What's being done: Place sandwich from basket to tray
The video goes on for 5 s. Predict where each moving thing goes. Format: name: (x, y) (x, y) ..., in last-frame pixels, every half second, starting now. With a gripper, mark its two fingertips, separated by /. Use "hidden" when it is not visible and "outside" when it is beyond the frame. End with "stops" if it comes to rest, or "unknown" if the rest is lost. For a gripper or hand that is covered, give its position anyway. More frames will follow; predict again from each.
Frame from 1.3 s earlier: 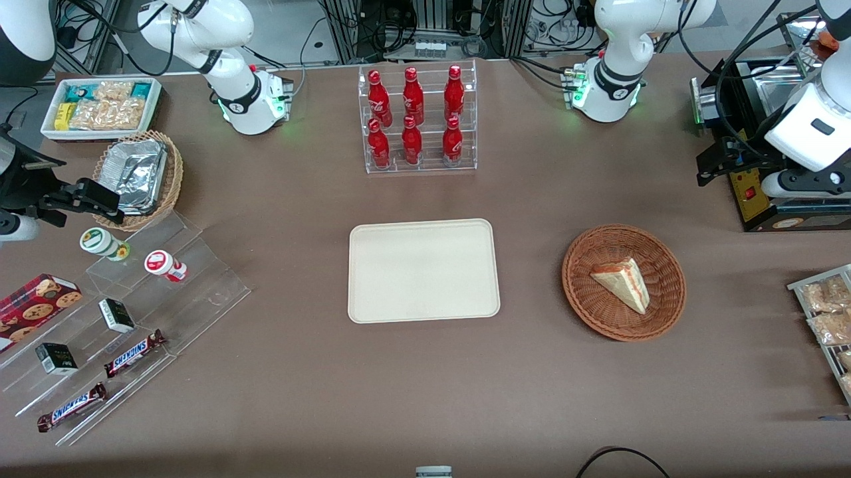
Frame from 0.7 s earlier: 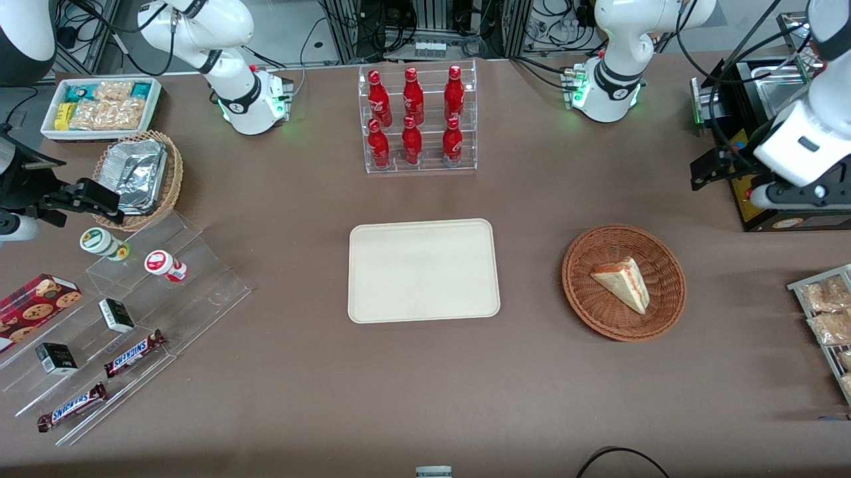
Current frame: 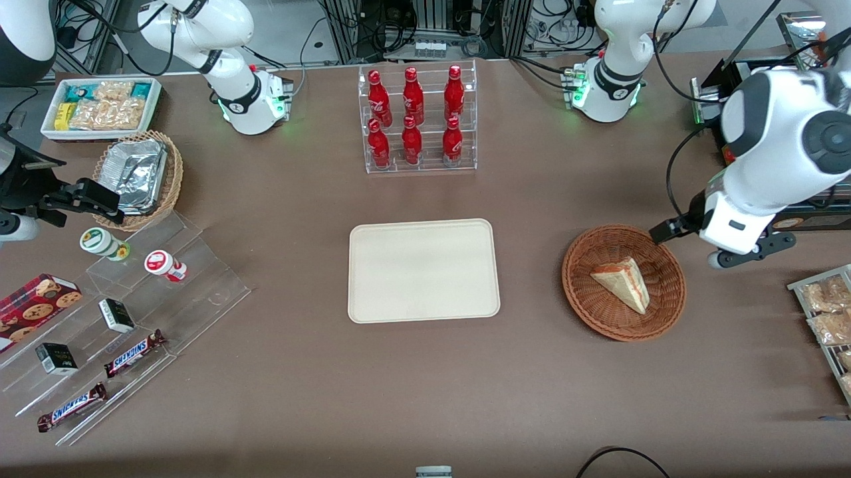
triangular sandwich: (622, 284) (622, 284) (622, 284) (622, 285) (622, 285) (625, 284) (611, 275) (547, 270) (476, 265) (436, 262) (425, 263)
gripper: (657, 240)/(698, 225) (637, 263)/(665, 240) (623, 274)/(650, 252) (617, 280)/(643, 259) (613, 282)/(634, 264) (621, 277)/(630, 270) (623, 264)/(631, 259) (539, 248)/(545, 246) (464, 245)/(471, 244) (428, 248)/(434, 247) (421, 245)/(427, 245)

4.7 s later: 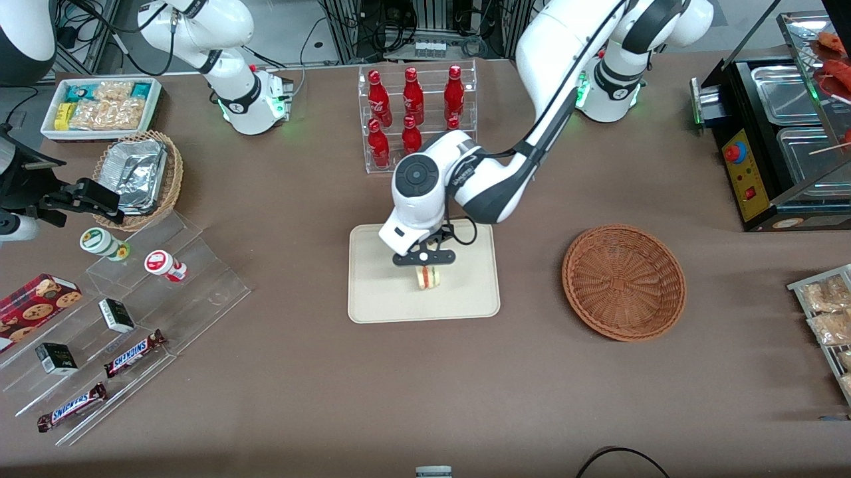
gripper: (423, 245)/(429, 245) (422, 248)/(428, 248) (421, 252)/(427, 253) (404, 256)/(433, 257) (407, 251)/(446, 249) (461, 247)/(505, 237) (538, 233)/(585, 219) (618, 232)/(668, 219) (675, 224)/(726, 216) (703, 204)/(756, 200) (704, 194)/(757, 191)

